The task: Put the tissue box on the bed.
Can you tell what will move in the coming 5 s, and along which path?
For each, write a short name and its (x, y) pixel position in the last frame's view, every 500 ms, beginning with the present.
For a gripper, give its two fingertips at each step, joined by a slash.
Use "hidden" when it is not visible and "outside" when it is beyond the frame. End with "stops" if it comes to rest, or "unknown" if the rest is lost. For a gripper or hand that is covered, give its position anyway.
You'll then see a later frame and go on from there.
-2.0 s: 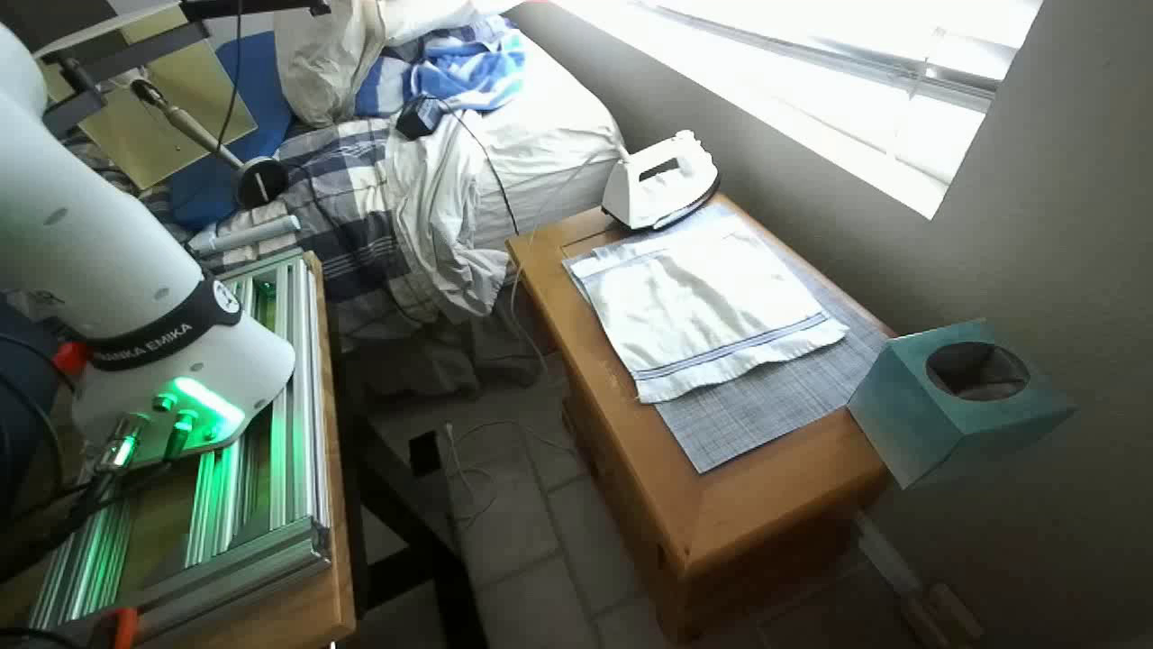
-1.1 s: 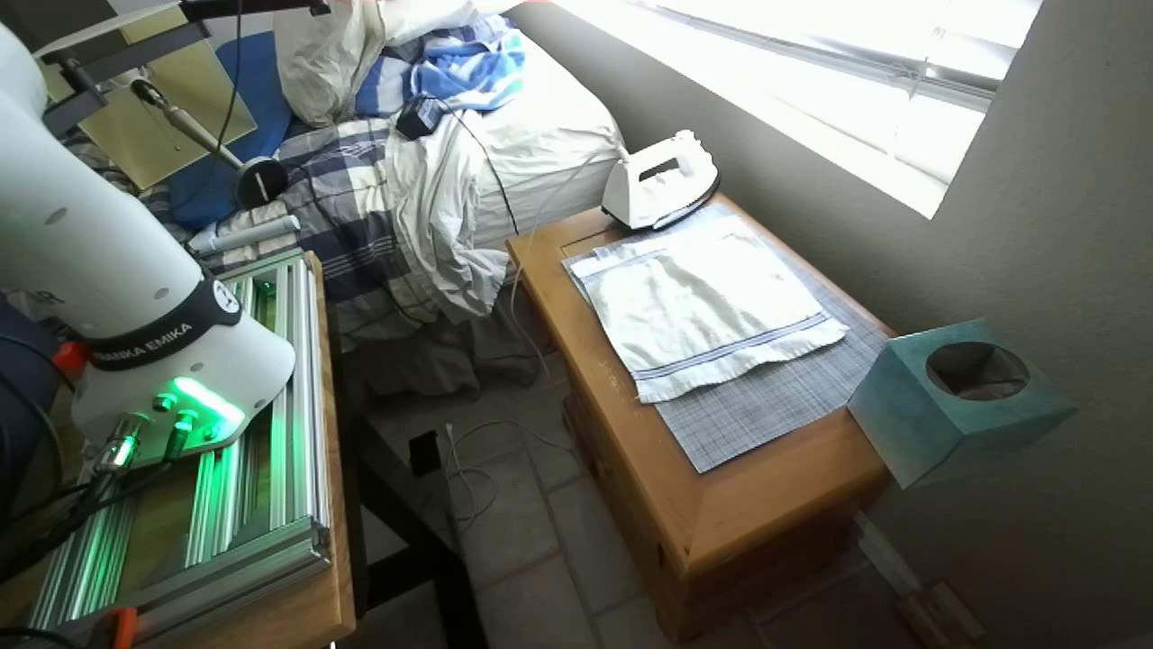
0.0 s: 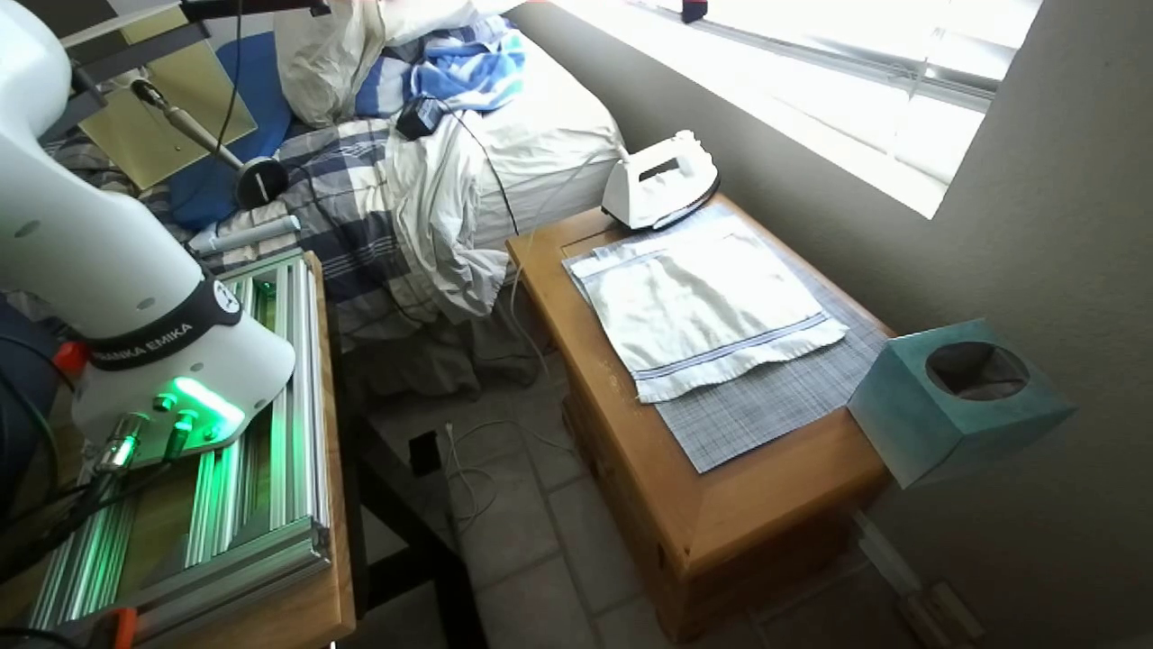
teal tissue box: (955, 402) (955, 402) (955, 402) (955, 402) (955, 402) (955, 402) (955, 402) (955, 402) (964, 404) (973, 407) (986, 382)
gripper: (698, 18)/outside (781, 67)/(734, 35) (782, 58)/(734, 27) (820, 76)/(768, 44) (939, 206)/(865, 164) (976, 307)/(901, 259) (982, 325)/(910, 278) (963, 359)/(899, 310) (951, 378)/(895, 330) (949, 361)/(923, 339) (941, 337)/(937, 334)

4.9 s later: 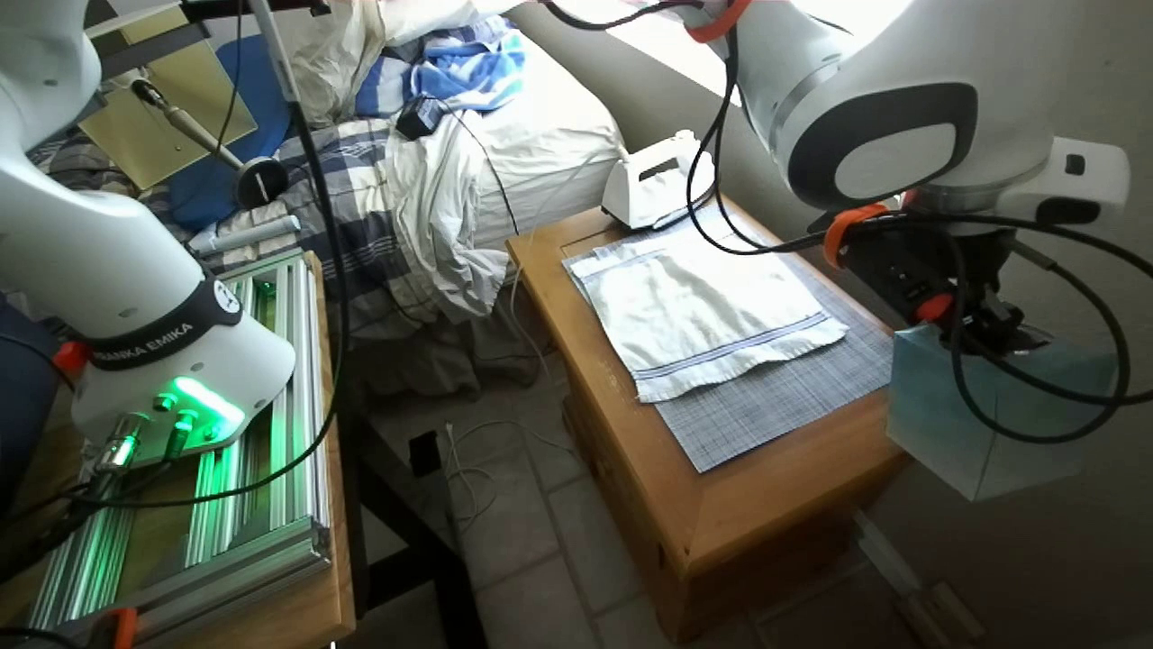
teal tissue box: (996, 406) (957, 315) (880, 215) (747, 98) (676, 33) (649, 6) hidden hidden hidden hidden hidden
gripper: (940, 343)/(936, 340) (939, 283)/(936, 281) (826, 166)/(822, 163) (698, 58)/(695, 55) outside outside outside outside outside outside outside

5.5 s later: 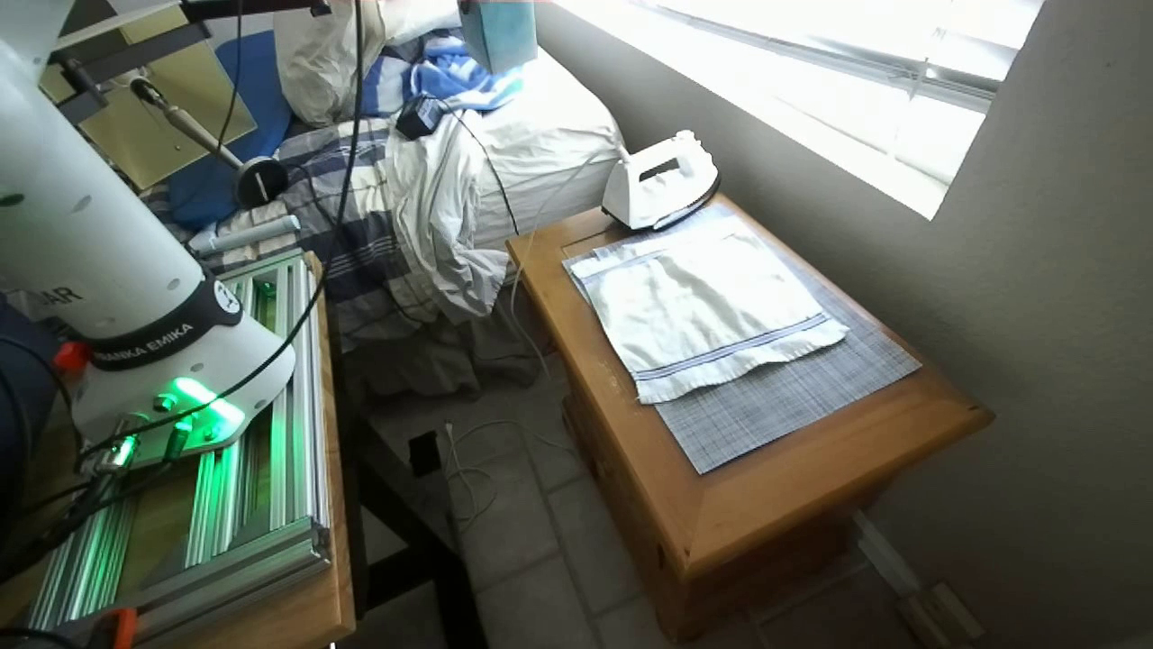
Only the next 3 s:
teal tissue box: (499, 29) (492, 57) (486, 70) (499, 80) (508, 87) stops
gripper: (468, 12)/(466, 12) (466, 43)/(464, 43) (470, 45)/(459, 46) (471, 30)/(444, 33) (488, 2)/(454, 5) outside outside

